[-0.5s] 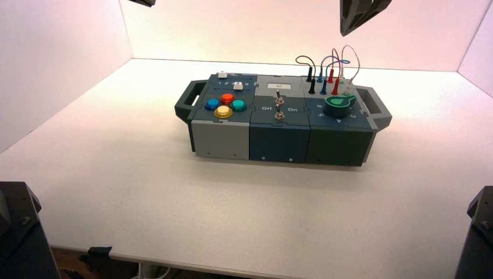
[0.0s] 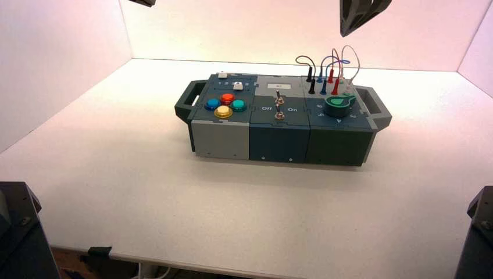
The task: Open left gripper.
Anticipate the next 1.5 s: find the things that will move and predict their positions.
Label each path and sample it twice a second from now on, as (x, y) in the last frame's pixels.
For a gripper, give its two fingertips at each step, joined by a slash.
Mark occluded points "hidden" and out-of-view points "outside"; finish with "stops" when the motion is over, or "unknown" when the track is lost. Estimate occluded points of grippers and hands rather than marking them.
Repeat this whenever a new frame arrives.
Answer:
robot's left gripper: outside (118, 5)/outside (113, 20)/outside (114, 20)/outside

